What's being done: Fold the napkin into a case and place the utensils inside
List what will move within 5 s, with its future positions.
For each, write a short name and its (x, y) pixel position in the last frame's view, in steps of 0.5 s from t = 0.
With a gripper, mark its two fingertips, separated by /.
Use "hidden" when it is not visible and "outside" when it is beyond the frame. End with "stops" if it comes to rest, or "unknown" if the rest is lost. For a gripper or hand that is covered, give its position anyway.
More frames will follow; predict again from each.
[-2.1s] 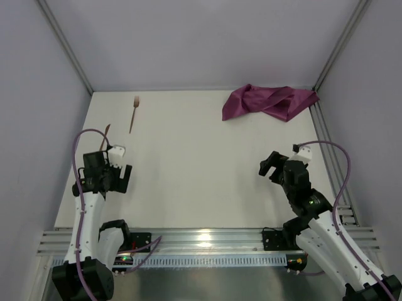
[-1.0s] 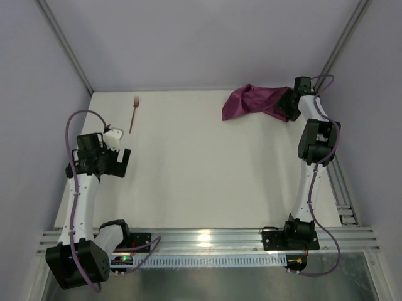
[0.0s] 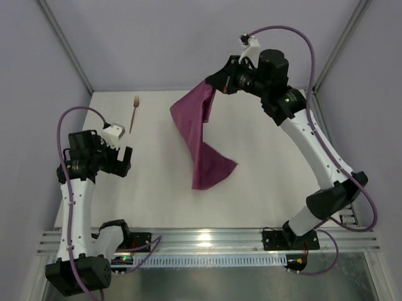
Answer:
purple cloth napkin: (200, 138) (181, 181) (210, 169) (219, 163) (219, 163) (218, 161) (220, 155) (233, 152) (257, 152) (270, 141) (256, 158)
robot's left gripper: (109, 158)/(130, 166) (132, 160)/(148, 173) (143, 181)/(152, 199) (165, 192)/(166, 212) (170, 197)/(169, 212) (171, 195)/(171, 195) (159, 159)/(159, 159) (121, 128)/(121, 128) (130, 85)/(130, 85) (150, 134)/(160, 147) (176, 162)/(182, 184)
robot's right gripper: (207, 80)/(207, 80) (232, 150)/(232, 150) (255, 121)/(260, 125) (271, 152)/(287, 161) (276, 177)/(287, 183) (275, 173)/(275, 173) (269, 160)/(269, 160) (288, 137)/(288, 137) (275, 95)/(275, 95) (282, 96)/(282, 96) (268, 103)/(268, 103)

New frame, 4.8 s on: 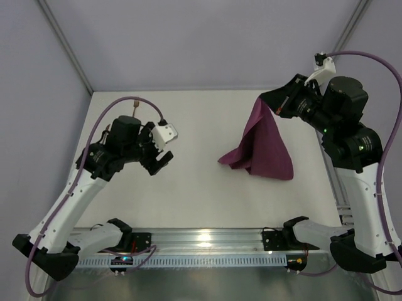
purple cloth napkin: (262, 147) (248, 173) (247, 176) (246, 177) (246, 177) (244, 175) (243, 174) (233, 159) (220, 142) (206, 159) (192, 181)
robot's left gripper: (157, 145)/(168, 163) (190, 159)/(194, 180) (214, 150)/(215, 165) (219, 143)/(224, 153) (218, 157)/(221, 162) (218, 156)/(219, 157) (215, 149)/(217, 151) (213, 147)/(213, 147) (148, 103)/(148, 103) (108, 126)/(108, 126) (104, 110)/(104, 110)
robot's right gripper: (262, 95)/(262, 95) (276, 125)/(276, 125) (280, 140)/(280, 140) (279, 149)/(279, 149) (279, 150)/(279, 150) (279, 151)/(279, 151) (278, 151)/(278, 151) (277, 148)/(277, 148) (278, 112)/(278, 112) (302, 151)/(302, 151) (277, 124)/(277, 124)

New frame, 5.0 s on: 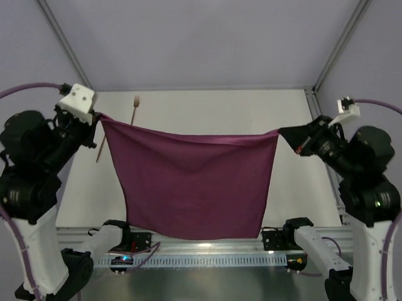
purple cloth napkin: (192, 182) (194, 166) (193, 161) (192, 166) (191, 169) stops
robot's left gripper: (101, 113)/(101, 113) (137, 100)/(137, 100) (142, 131)/(142, 131) (136, 165)/(136, 165) (133, 172)/(133, 172) (130, 179)/(130, 179) (131, 181)/(131, 181) (131, 182)/(135, 184) (128, 173)/(134, 176) (136, 178)/(139, 180) (139, 142)/(142, 143)
robot's right gripper: (281, 128)/(281, 128) (253, 116)/(253, 116) (249, 134)/(249, 134) (246, 171)/(246, 171) (247, 181)/(247, 181) (248, 186)/(248, 186) (248, 189)/(248, 189) (248, 189)/(248, 189) (248, 177)/(255, 179) (242, 192)/(242, 192) (234, 150)/(234, 150)

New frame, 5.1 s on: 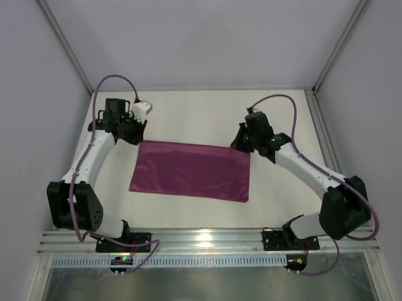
robot's left gripper: (141, 139)/(143, 140) (153, 140)/(154, 141) (152, 141)/(154, 142) (151, 131)/(155, 132) (163, 142)/(164, 143) (161, 142)/(163, 143) (161, 142)/(163, 143) (161, 142)/(163, 143) (149, 137)/(152, 137) stops
robot's right gripper: (232, 146)/(232, 146) (220, 148)/(220, 148) (225, 144)/(225, 144) (216, 137)/(216, 137) (192, 141)/(192, 141) (191, 137)/(191, 137) (174, 137)/(174, 137) (174, 144)/(174, 144) (175, 143)/(175, 143) (193, 143)/(193, 143) (217, 144)/(217, 144)

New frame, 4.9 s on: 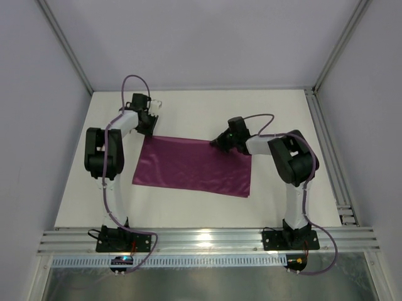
purple cloth napkin: (194, 166) (194, 166) (193, 166) (193, 166) (193, 166) (193, 168) (194, 172) (194, 178) (198, 176) (202, 172) (202, 172)
robot's left gripper: (149, 136)/(152, 136) (149, 135)/(152, 136) (149, 135)/(152, 136) (147, 131)/(154, 133) (139, 155)/(147, 159) (132, 179)/(139, 183) (127, 187)/(134, 191) (134, 161)/(140, 164) (158, 133)/(163, 137) (166, 125)/(173, 131) (176, 151)/(181, 162)
robot's right gripper: (212, 143)/(212, 143) (235, 145)/(235, 145) (250, 149)/(250, 149) (251, 135)/(258, 139) (247, 145)/(255, 147) (247, 151)/(247, 151) (252, 172)/(252, 172) (239, 199)/(243, 200) (230, 144)/(242, 147) (225, 135)/(232, 139) (232, 175)/(241, 176)

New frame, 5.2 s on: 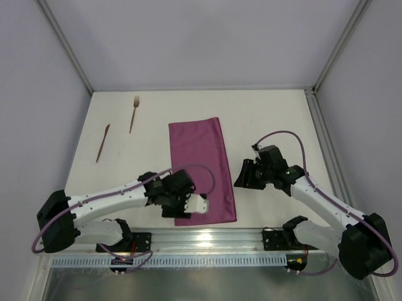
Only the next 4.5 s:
purple cloth napkin: (202, 172) (202, 172) (201, 172) (201, 170) (201, 168) (200, 167) (200, 167) (200, 168) (199, 168) (197, 157)
robot's left gripper: (176, 201)/(175, 214) (179, 215)/(174, 225) (179, 218)/(174, 226) (180, 220)/(180, 221) (180, 205)/(180, 205) (179, 202)/(179, 202) (177, 206)/(177, 206) (177, 209)/(177, 209) (171, 204)/(171, 204) (168, 173)/(168, 173)
robot's right gripper: (235, 185)/(243, 186) (238, 196)/(246, 198) (238, 197)/(246, 199) (238, 197)/(245, 198) (234, 177)/(242, 175) (235, 204)/(236, 192) (235, 220)/(229, 211) (230, 216)/(230, 216) (227, 212)/(227, 212) (223, 173)/(223, 173)

